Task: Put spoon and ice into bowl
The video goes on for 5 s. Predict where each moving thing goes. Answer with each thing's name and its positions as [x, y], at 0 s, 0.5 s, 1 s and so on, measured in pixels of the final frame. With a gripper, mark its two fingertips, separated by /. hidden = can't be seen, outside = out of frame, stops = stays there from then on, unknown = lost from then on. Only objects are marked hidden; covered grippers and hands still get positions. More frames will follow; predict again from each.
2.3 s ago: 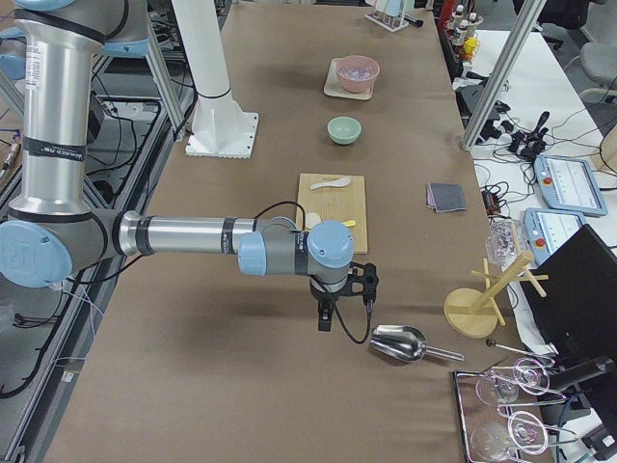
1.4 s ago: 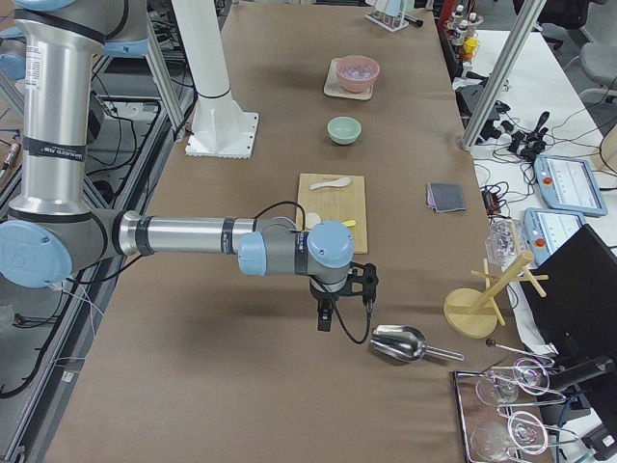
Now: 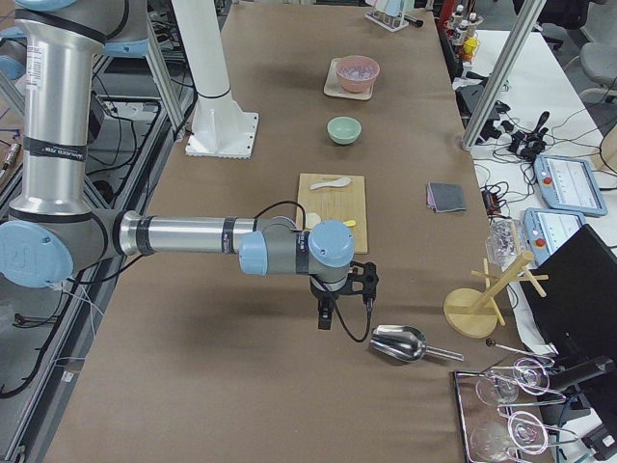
robot's left gripper: outside outside outside outside outside [375, 7]/[368, 14] [373, 26]/[367, 32] [365, 54]/[362, 61] [363, 66]/[360, 74] [364, 70]/[361, 78] [363, 73]/[361, 78]
robot's right gripper: [327, 287]/[325, 321] [327, 287]/[325, 320] [327, 286]/[325, 320] [328, 284]/[326, 318] [330, 281]/[328, 314] [337, 270]/[336, 302] [345, 251]/[346, 283] [349, 247]/[351, 279] [351, 246]/[351, 277] [353, 241]/[354, 272] [353, 241]/[354, 272]

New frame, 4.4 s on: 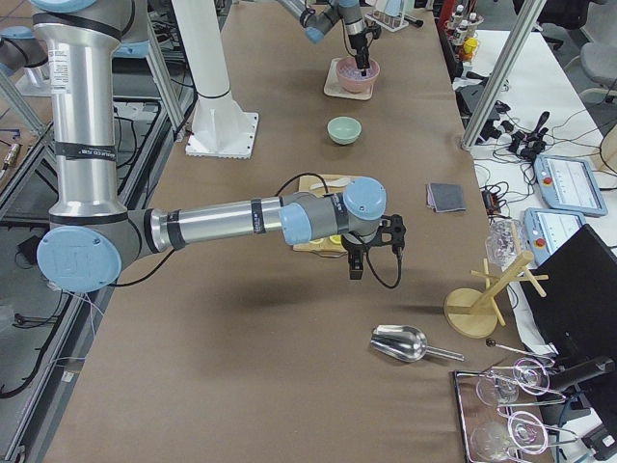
robot's left gripper: [364, 70]/[361, 78] [363, 74]/[361, 78] [362, 73]/[360, 79] [359, 77]/[357, 82] [358, 79]/[356, 83] [357, 79]/[355, 81] [361, 67]/[360, 69] [372, 58]/[371, 59] [375, 66]/[375, 66] [364, 91]/[364, 92] [358, 102]/[358, 102]
robot's right gripper: [353, 242]/[354, 273] [353, 241]/[354, 272] [352, 241]/[354, 272] [353, 240]/[354, 271] [353, 240]/[353, 271] [353, 239]/[354, 270] [356, 225]/[358, 255] [357, 211]/[361, 240] [359, 175]/[361, 200] [338, 155]/[342, 176] [325, 161]/[331, 178]

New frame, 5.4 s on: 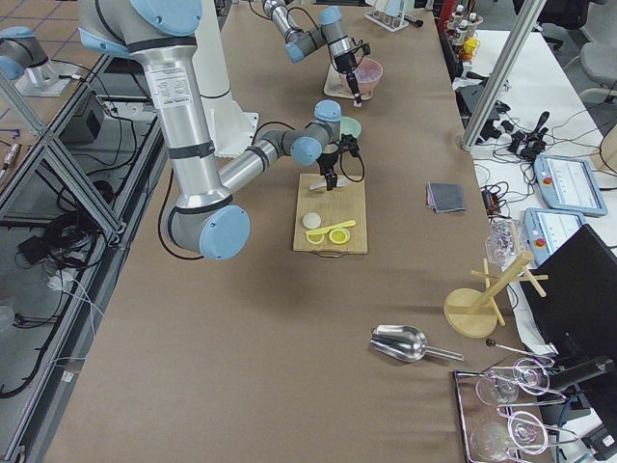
white spoon: [331, 183] [331, 183] [331, 183] [331, 181] [335, 168] [339, 154] [339, 143] [336, 133] [335, 124] stops
robot's left gripper: [357, 103]/[357, 105] [357, 104]/[357, 105] [357, 104]/[357, 106] [357, 104]/[357, 106] [351, 111]/[351, 112] [343, 119]/[343, 122] [355, 98]/[353, 104] [374, 51]/[370, 59] [379, 26]/[375, 34] stops
robot's right gripper: [323, 175]/[329, 189] [323, 180]/[328, 191] [324, 184]/[327, 190] [325, 183]/[326, 186] [330, 168]/[332, 172] [334, 155]/[335, 158] [333, 141]/[334, 145] [329, 130]/[330, 133] [329, 125]/[330, 128] [332, 122]/[333, 125] [338, 111]/[342, 121]

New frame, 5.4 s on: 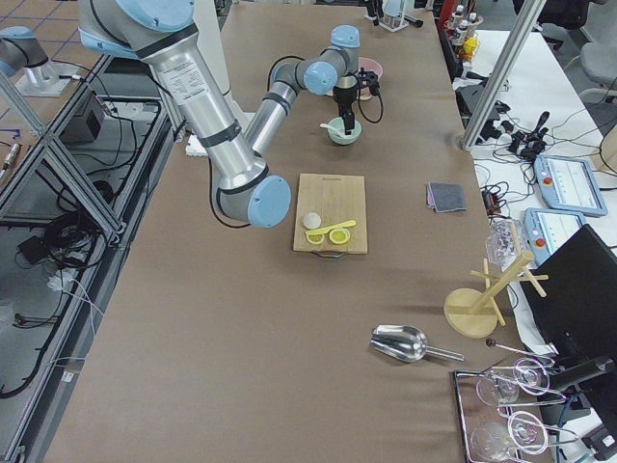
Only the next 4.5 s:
robot's left gripper: [377, 20]/[373, 27] [372, 19]/[368, 27] [364, 14]/[359, 24] outside/[349, 6] outside/[344, 3] outside/[343, 3] outside/[348, 2] stops
robot's right gripper: [342, 117]/[347, 134] [342, 166]/[350, 185] [348, 222]/[355, 247] [336, 286]/[343, 320] [322, 302]/[326, 338] [336, 292]/[338, 328] [343, 286]/[344, 321] stops

